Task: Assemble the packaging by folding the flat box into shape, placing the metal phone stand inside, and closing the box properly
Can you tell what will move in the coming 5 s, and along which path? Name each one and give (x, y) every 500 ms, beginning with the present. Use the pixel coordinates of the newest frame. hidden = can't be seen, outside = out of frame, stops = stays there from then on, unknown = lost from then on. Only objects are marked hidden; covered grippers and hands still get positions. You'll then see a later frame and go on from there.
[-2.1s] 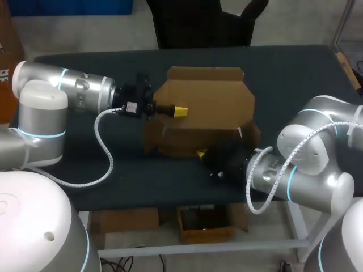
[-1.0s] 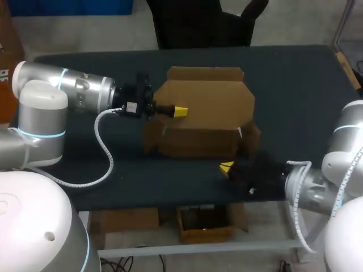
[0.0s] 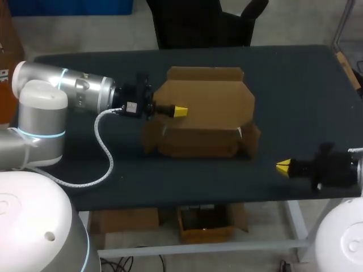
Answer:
robot's right gripper: (282, 166) (282, 166) (275, 159) (261, 153) (258, 147) (256, 142) (251, 142) (247, 145) (244, 147) (242, 149) (239, 151)

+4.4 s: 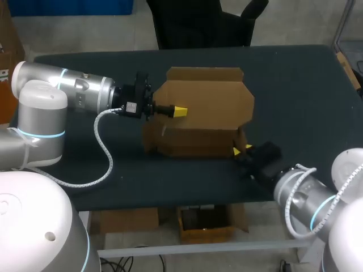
robot's right gripper: (242, 149) (240, 150) (236, 154) (236, 158) (253, 168) (273, 164) (273, 155) (258, 149) (247, 146) (243, 146) (239, 145)

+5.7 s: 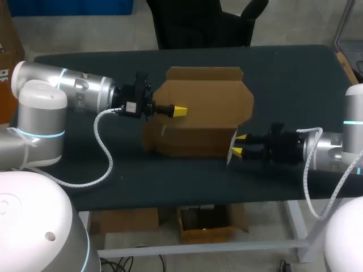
robot's right gripper: (238, 144) (236, 144) (234, 143) (234, 142) (234, 140) (232, 140) (231, 138) (231, 138) (230, 135) (231, 134) (231, 133)

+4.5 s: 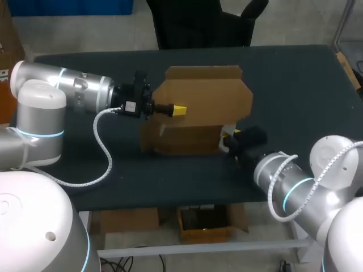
brown cardboard box: (198, 110) (198, 111) (199, 111) (200, 112) (212, 111) (226, 123) (239, 123) (248, 116) (257, 106) (260, 97) (254, 87)
robot's left gripper: (181, 109) (181, 109) (181, 109) (180, 109) (178, 106) (175, 106) (164, 108) (154, 109) (152, 107) stops
robot's right gripper: (231, 134) (231, 133) (232, 133) (235, 135) (247, 129) (256, 125) (261, 118) (264, 114) (267, 112) (268, 109) (269, 107)

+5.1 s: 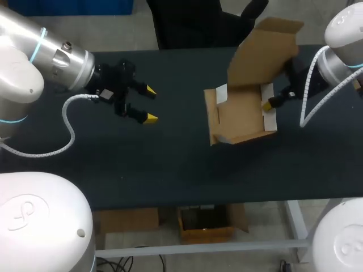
brown cardboard box: (252, 84) (241, 78) (233, 79) (229, 84) (222, 92) (216, 102) (211, 111) (206, 115) (205, 113) (205, 117) (204, 119)
robot's left gripper: (151, 105) (143, 103) (141, 102) (142, 101) (144, 102) (140, 104) stops
robot's right gripper: (269, 107) (270, 107) (269, 110) (267, 113) (262, 117) (258, 124) (254, 128) (248, 131) (246, 131) (245, 130) (244, 129)

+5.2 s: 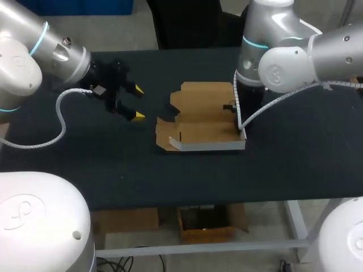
robot's left gripper: (139, 103) (139, 103) (139, 103) (139, 103) (139, 103) (139, 103) (139, 103) (139, 103) (139, 103) (145, 104) (148, 122)
robot's right gripper: (244, 129) (244, 134) (245, 135) (245, 134) (240, 133) (244, 136) stops

